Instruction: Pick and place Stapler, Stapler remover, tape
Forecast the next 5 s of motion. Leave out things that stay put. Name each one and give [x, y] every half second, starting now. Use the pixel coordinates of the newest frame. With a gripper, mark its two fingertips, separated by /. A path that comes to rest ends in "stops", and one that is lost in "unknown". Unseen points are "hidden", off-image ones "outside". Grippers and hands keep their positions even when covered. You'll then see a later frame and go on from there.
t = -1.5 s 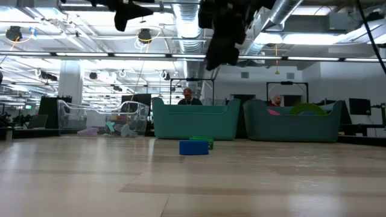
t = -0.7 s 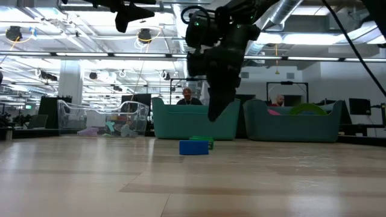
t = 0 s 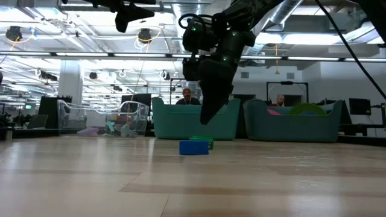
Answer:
robot's right gripper: [201, 123]/[202, 124] [201, 124]/[202, 126] [200, 125]/[202, 127] [203, 136]/[205, 137] [204, 136]/[205, 137] [221, 127]/[220, 130] [215, 105]/[213, 111] [209, 111]/[207, 116] [203, 131]/[202, 133] [204, 142]/[203, 142] [206, 142]/[205, 142]

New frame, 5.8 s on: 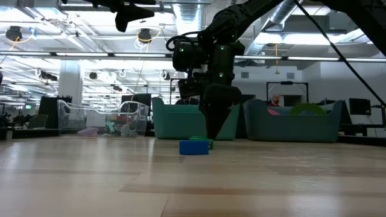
green staple remover: [203, 140] [200, 119] [198, 97] [199, 82] [207, 87] hidden hidden hidden hidden hidden hidden
robot's right gripper: [208, 142]/[208, 142] [204, 135]/[204, 135] [197, 105]/[197, 105] [203, 84]/[203, 84] [214, 93]/[214, 93] [216, 102]/[216, 102] [214, 101]/[215, 101] [212, 99]/[215, 100] [209, 62]/[211, 65] [212, 40]/[212, 44] [207, 35]/[206, 42]

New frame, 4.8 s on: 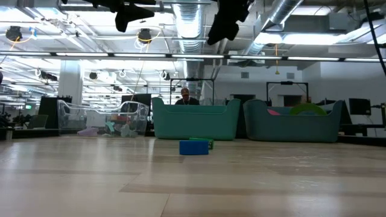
small green stapler: [201, 143] [201, 143] [201, 143] [201, 143] [201, 143] [201, 143] [197, 143] [188, 143] stops
robot's left gripper: [155, 14]/[155, 4] [155, 14]/[155, 4] [155, 15]/[155, 4] [152, 1]/outside outside outside outside outside outside [140, 6]/outside [135, 3]/outside
robot's right gripper: [208, 37]/[208, 43] [206, 32]/[207, 42] [197, 66]/[208, 78] [198, 127]/[212, 129] [197, 136]/[211, 136] [201, 151]/[212, 148] [205, 149]/[209, 148] [190, 109]/[190, 109] [193, 81]/[193, 81] [190, 77]/[190, 79] [179, 69]/[184, 79]

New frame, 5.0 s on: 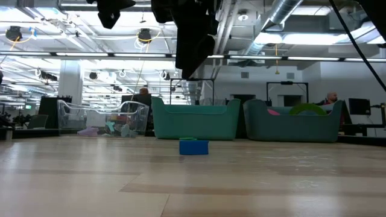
robot's left gripper: [135, 3]/outside [135, 2]/outside [135, 3]/outside [135, 3]/outside [135, 3]/outside [135, 3]/outside [135, 3]/outside [135, 3]/outside [135, 3]/outside [141, 6]/outside [166, 2]/outside
robot's right gripper: [179, 69]/[184, 79] [169, 67]/[176, 79] [175, 82]/[182, 92] [172, 81]/[181, 93] [174, 84]/[182, 94] [173, 111]/[180, 116] [182, 134]/[188, 131] [181, 134]/[191, 132] [173, 89]/[186, 94] outside/[212, 3] outside

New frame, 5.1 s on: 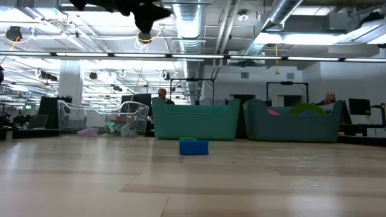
small green stapler: [188, 143] [188, 143] [188, 143] [188, 143] [188, 143] [189, 143] [189, 143] [189, 142] [191, 132] [193, 108] [192, 77]
robot's left gripper: [170, 10]/outside [182, 57]/[167, 38] [184, 99]/[169, 89] [193, 121]/[180, 119] [197, 137]/[187, 140] [196, 139]/[188, 144] [196, 140]/[189, 144] [195, 141]/[189, 143] [195, 141]/[189, 143] [204, 96]/[201, 95] [194, 66]/[196, 64]

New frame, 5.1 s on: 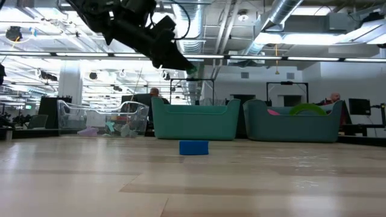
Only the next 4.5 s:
small green stapler: [192, 71] [180, 79] [179, 88] hidden hidden hidden hidden hidden hidden hidden
robot's left gripper: [191, 68]/[193, 66] [178, 77]/[182, 76] [175, 83]/[179, 83] [179, 102]/[183, 102] [177, 102]/[185, 101] [181, 80]/[189, 76] [186, 67]/[193, 62] stops
robot's right gripper: outside outside outside [268, 7]/[268, 7] [268, 6]/[268, 6] [268, 6]/[268, 6] [267, 5]/[267, 5] outside [237, 7]/[237, 7] [265, 34]/[265, 34]

